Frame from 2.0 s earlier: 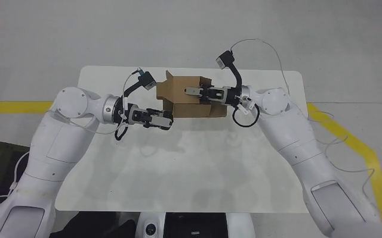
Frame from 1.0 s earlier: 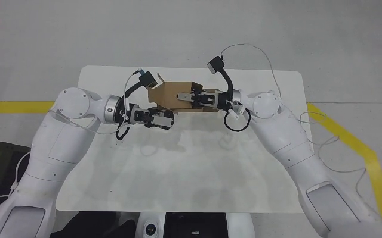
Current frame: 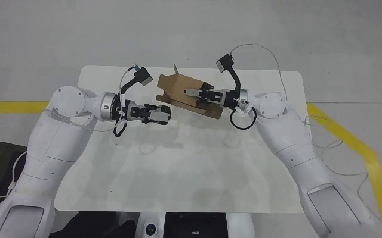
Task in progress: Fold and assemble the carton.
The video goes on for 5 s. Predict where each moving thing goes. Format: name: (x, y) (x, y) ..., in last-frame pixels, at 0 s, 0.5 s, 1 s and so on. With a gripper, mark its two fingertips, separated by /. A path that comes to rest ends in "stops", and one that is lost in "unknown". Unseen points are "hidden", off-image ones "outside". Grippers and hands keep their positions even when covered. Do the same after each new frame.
brown cardboard carton: (189, 95) (197, 101) (204, 108) (210, 114) (205, 118) (198, 124) (208, 99) (205, 100) (202, 110) (194, 114) (194, 114)
robot's left gripper: (170, 116)/(169, 118) (153, 99)/(155, 98) (159, 107)/(170, 110) (166, 113)/(180, 120) (170, 114)/(184, 123) (170, 112)/(183, 119) (168, 112)/(182, 119) (170, 113)/(183, 123) (165, 109)/(179, 116) (167, 111)/(181, 118) (168, 112)/(181, 120)
robot's right gripper: (185, 91)/(185, 91) (204, 102)/(204, 102) (210, 110)/(209, 110) (209, 113)/(209, 113) (202, 120)/(202, 120) (196, 127)/(196, 127) (207, 100)/(207, 100) (202, 100)/(202, 100) (198, 113)/(198, 113) (190, 117)/(190, 117) (189, 116)/(189, 116)

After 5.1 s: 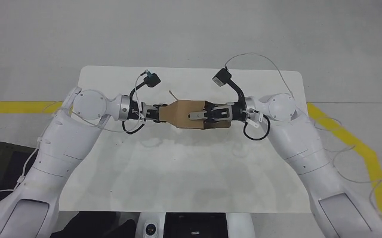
brown cardboard carton: (193, 114) (196, 120) (194, 127) (194, 121) (190, 121) (200, 113) (203, 111) (201, 113) (199, 115) (196, 117) (194, 118)
robot's left gripper: (167, 112)/(181, 120) (154, 102)/(167, 103) (160, 105)/(172, 108) (163, 109)/(174, 112) (164, 110)/(176, 113) (160, 107)/(170, 108) (159, 104)/(172, 110) (153, 101)/(171, 107) (154, 103)/(170, 108) (160, 107)/(174, 113) (165, 111)/(175, 115)
robot's right gripper: (188, 116)/(188, 116) (195, 124)/(195, 124) (189, 130)/(189, 130) (189, 122)/(189, 122) (186, 124)/(186, 124) (197, 110)/(197, 110) (196, 113)/(196, 113) (194, 114)/(194, 113) (189, 116)/(189, 116) (184, 120)/(184, 120) (182, 121)/(182, 121)

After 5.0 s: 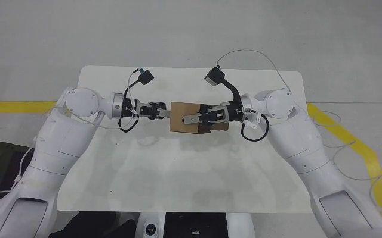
brown cardboard carton: (194, 118) (195, 118) (196, 119) (197, 119) (198, 120) (197, 122) (197, 123) (199, 121) (199, 123) (196, 127) (196, 127)
robot's left gripper: (165, 111)/(175, 115) (170, 113)/(179, 117) (175, 113)/(182, 117) (170, 111)/(176, 116) (175, 112)/(180, 120) (175, 111)/(179, 120) (177, 113)/(181, 122) (165, 104)/(172, 117) (151, 98)/(163, 121) (150, 102)/(162, 131) (163, 106)/(174, 139)
robot's right gripper: (182, 121)/(182, 121) (184, 120)/(184, 120) (188, 119)/(187, 119) (190, 119)/(190, 119) (189, 123)/(188, 123) (186, 125)/(186, 125) (185, 127)/(185, 127) (189, 121)/(189, 121) (186, 123)/(186, 123) (183, 117)/(194, 125) (196, 119)/(206, 124)

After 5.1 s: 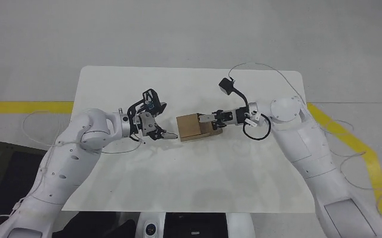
robot's left gripper: (165, 106)/(177, 139) (168, 105)/(180, 138) (163, 108)/(177, 138) (175, 113)/(185, 147) (178, 109)/(189, 142) (182, 110)/(191, 143) stops
robot's right gripper: (200, 119)/(209, 123) (209, 120)/(216, 119) (207, 122)/(212, 122) (213, 130)/(213, 130) (211, 131)/(211, 131) (201, 129)/(201, 129) (201, 125)/(201, 125) (205, 125)/(205, 125) (207, 129)/(207, 129) (197, 130)/(197, 130) (190, 130)/(190, 130)

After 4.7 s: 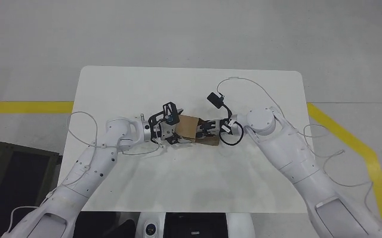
robot's right gripper: (192, 131)/(192, 131) (193, 129)/(194, 129) (208, 126)/(208, 126) (206, 123)/(207, 123) (200, 132)/(200, 132) (203, 131)/(203, 131) (200, 134)/(200, 134) (191, 134)/(191, 134) (189, 133)/(189, 133) (205, 126)/(205, 126) (219, 130)/(223, 132)

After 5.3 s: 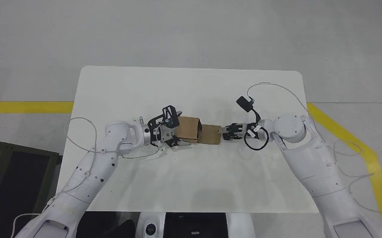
brown cardboard carton: (195, 131) (194, 131) (192, 131) (190, 131) (189, 130) stops
robot's right gripper: (218, 131)/(222, 133) (211, 135)/(216, 137) (205, 132)/(210, 134) (197, 132)/(203, 135) (197, 130)/(200, 133) (198, 129)/(200, 132) (201, 129)/(203, 131) (200, 131)/(201, 131) (196, 130)/(197, 131) (201, 129)/(202, 131) (198, 137)/(199, 137)

